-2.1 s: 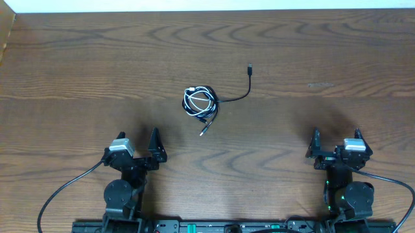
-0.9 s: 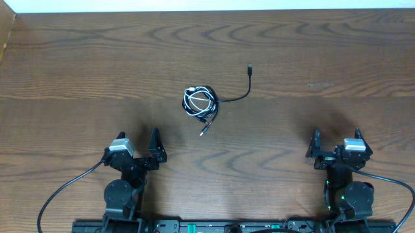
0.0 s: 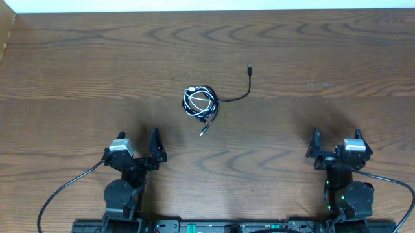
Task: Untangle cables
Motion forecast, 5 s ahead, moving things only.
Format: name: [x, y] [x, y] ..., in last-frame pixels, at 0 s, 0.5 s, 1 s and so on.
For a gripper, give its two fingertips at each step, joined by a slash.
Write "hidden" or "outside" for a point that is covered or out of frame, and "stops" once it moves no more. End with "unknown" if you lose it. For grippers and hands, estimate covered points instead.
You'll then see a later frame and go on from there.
robot's left gripper: [125, 133]/[156, 129] [125, 133]/[156, 129] [125, 133]/[156, 129] [125, 133]/[156, 129] [124, 133]/[156, 129] [125, 133]/[156, 129] [125, 133]/[156, 129] [122, 133]/[154, 129] [122, 135]/[154, 131] [115, 138]/[149, 132] [133, 128]/[167, 120]

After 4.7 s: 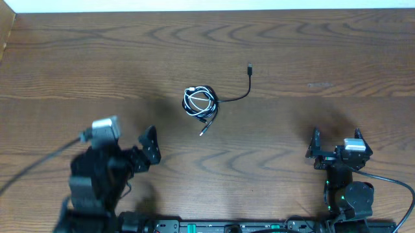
black cable: [209, 102] [209, 102] [209, 102] [209, 102] [210, 102] [209, 113] stops
white cable: [199, 101] [199, 101] [199, 101] [199, 101] [200, 101] [202, 111] stops
robot's left gripper: [120, 132]/[155, 127] [146, 123]/[178, 114] [173, 108]/[174, 108] [173, 106]/[190, 94] [194, 107]/[203, 102] [197, 120]/[198, 120] [197, 120]/[198, 120] [197, 120]/[198, 120] [196, 120]/[198, 120] [196, 118]/[198, 117] [197, 114]/[199, 114]

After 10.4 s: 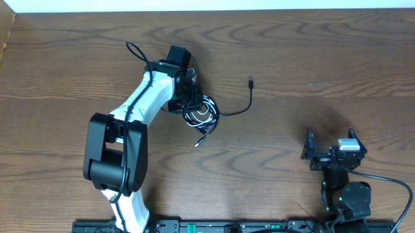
black cable: [209, 113] [201, 117] [196, 120] [195, 120] [202, 124] [205, 126] [205, 126] [205, 126] [212, 125] [216, 126] [219, 126]
white cable: [200, 111] [192, 116] [187, 120] [187, 121] [195, 123] [195, 125] [195, 124] [195, 124] [202, 122] [207, 123] [210, 123]
robot's left gripper: [196, 108]/[199, 108] [189, 104]/[190, 103] [186, 105]/[187, 105] [186, 106]/[187, 105] [200, 107]/[201, 107] [193, 106]/[203, 106] [167, 109]/[179, 106] [166, 124]/[177, 120] [177, 129]/[188, 124] [181, 130]/[191, 126] [193, 128]/[204, 125]
robot's right gripper: [309, 129]/[346, 129] [309, 129]/[346, 129] [309, 129]/[346, 129] [304, 130]/[340, 129] [300, 130]/[333, 127] [272, 114]/[298, 108] [257, 123]/[272, 122] [245, 127]/[260, 125] [244, 127]/[261, 125] [240, 130]/[258, 127] [238, 129]/[258, 125]

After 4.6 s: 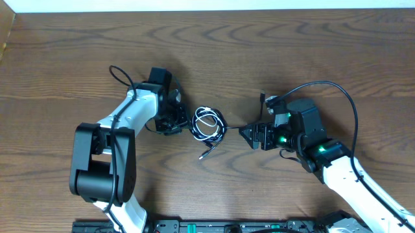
black cable: [217, 126] [219, 126] [222, 127] [225, 131] [231, 138] [239, 143] [248, 136] [254, 130] [248, 130] [238, 133] [229, 147]
white cable: [207, 124] [211, 123] [214, 124] [217, 127] [222, 134] [230, 135] [240, 129] [245, 123] [239, 121] [228, 123] [220, 138]
robot's left gripper: [182, 130]/[193, 126] [193, 129]/[204, 126] [199, 131]/[204, 129] [201, 131]/[205, 130] [210, 133]/[211, 133] [221, 132]/[222, 132] [226, 122]/[227, 123] [223, 121]/[223, 121] [204, 123]/[205, 123] [202, 127]/[204, 127] [192, 123]/[205, 121]
robot's right gripper: [240, 130]/[258, 127] [237, 128]/[257, 125] [223, 126]/[242, 121] [224, 126]/[245, 121] [222, 128]/[242, 122] [227, 129]/[246, 123] [247, 128]/[265, 129] [261, 124]/[262, 124] [248, 128]/[248, 128] [235, 135]/[235, 135] [230, 139]/[239, 136]

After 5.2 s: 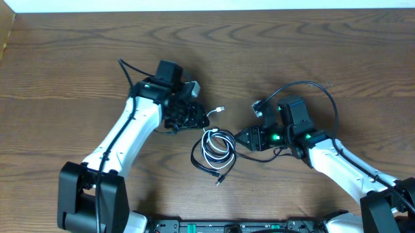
black cable: [225, 153] [225, 153] [225, 153] [226, 152] [228, 144] [231, 145] stops
white cable: [216, 143] [216, 143] [216, 143] [217, 142] [221, 140] [225, 143] [228, 143] [227, 141] stops
robot's left gripper: [196, 124]/[209, 123] [180, 131]/[195, 130] [197, 141]/[208, 139] [206, 142]/[207, 141] [217, 132]/[217, 132] [220, 138]/[221, 138] [226, 137]/[226, 137] [226, 129]/[227, 129] stops
robot's right gripper: [235, 137]/[244, 136] [232, 144]/[240, 141] [220, 144]/[229, 140] [218, 142]/[218, 142] [238, 126]/[241, 125] [248, 127]/[249, 126] [247, 145]/[249, 146] [247, 140]/[267, 146] stops

